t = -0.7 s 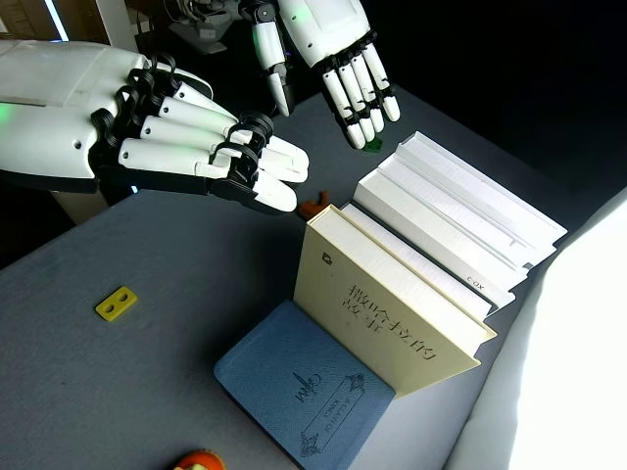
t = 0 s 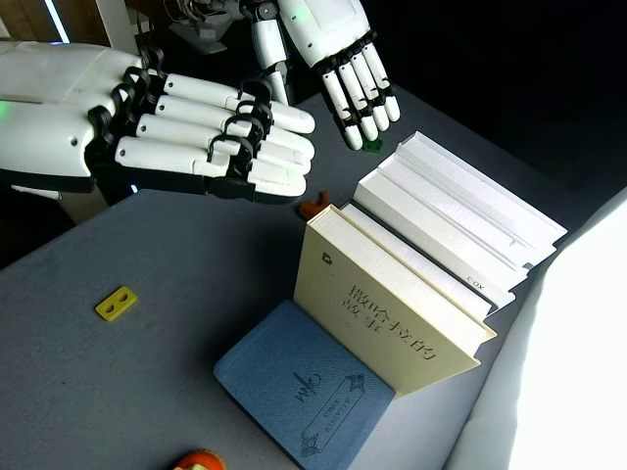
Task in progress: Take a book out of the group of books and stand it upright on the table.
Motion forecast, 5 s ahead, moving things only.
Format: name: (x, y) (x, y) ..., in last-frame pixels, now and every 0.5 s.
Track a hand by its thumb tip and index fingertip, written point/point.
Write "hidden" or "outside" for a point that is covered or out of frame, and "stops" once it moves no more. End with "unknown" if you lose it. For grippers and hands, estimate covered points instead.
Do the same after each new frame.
black hardcover book: (391, 290) (391, 290) (391, 290) (391, 290) (391, 290) (390, 288) (385, 281) (370, 266) (352, 250) (336, 236) (323, 227)
left white robot hand: (196, 113)/(312, 124) (223, 134)/(335, 151) (251, 153)/(360, 176) (277, 169)/(386, 199) (299, 183)/(405, 218) (295, 188)/(393, 223) (274, 174)/(376, 209) (250, 158)/(348, 186) (225, 142)/(319, 162) (208, 136)/(294, 153) (201, 144)/(278, 165)

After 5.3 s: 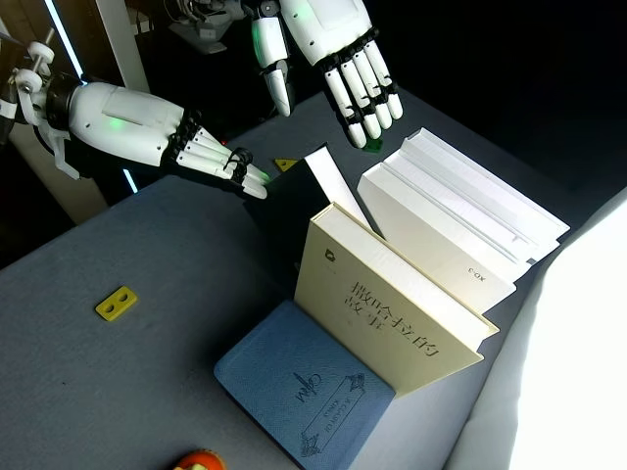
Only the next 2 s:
black hardcover book: (312, 226) (305, 236) (296, 248) stops
left white robot hand: (201, 157)/(267, 179) (204, 177)/(261, 201) (193, 178)/(244, 201) (188, 161)/(236, 186) (183, 144)/(228, 170)
right white robot hand: (287, 114)/(361, 145) (287, 114)/(361, 145) (287, 113)/(358, 144) (289, 113)/(348, 142) (291, 112)/(337, 140)

